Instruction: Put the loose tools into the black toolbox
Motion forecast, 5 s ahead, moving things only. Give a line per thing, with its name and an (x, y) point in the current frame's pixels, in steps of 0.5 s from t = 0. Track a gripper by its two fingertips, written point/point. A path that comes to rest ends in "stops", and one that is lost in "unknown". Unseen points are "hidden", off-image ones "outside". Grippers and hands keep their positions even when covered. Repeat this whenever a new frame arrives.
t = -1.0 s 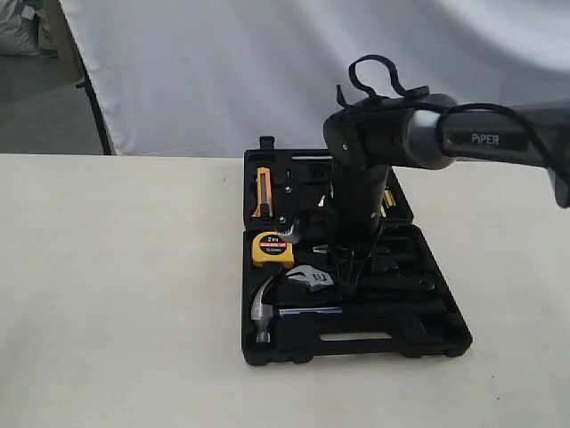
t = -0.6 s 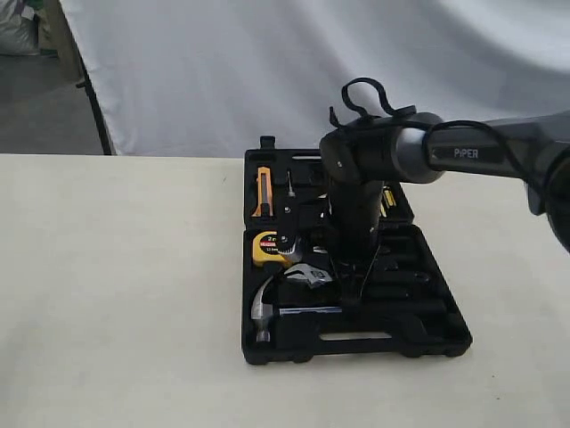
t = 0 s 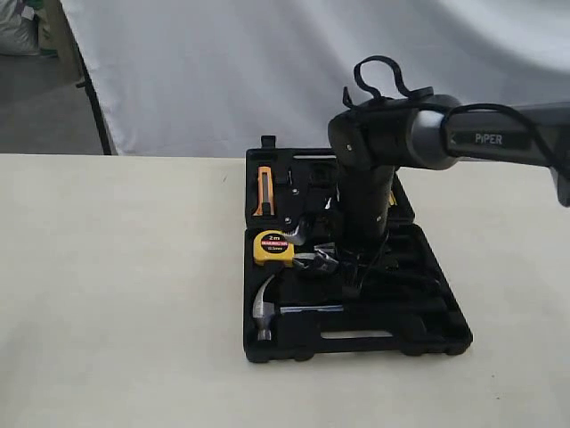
adjustable wrench with black handle: (364, 272) (364, 272) (363, 286) (363, 287) (366, 285) stops
robot's right gripper: (358, 271)/(359, 266) (358, 276)/(358, 269) (339, 258)/(344, 218) (307, 273)/(307, 273) (331, 267)/(331, 267) (343, 221)/(343, 221) (356, 148)/(356, 148) (447, 151)/(447, 151) (552, 320)/(552, 320) outside outside

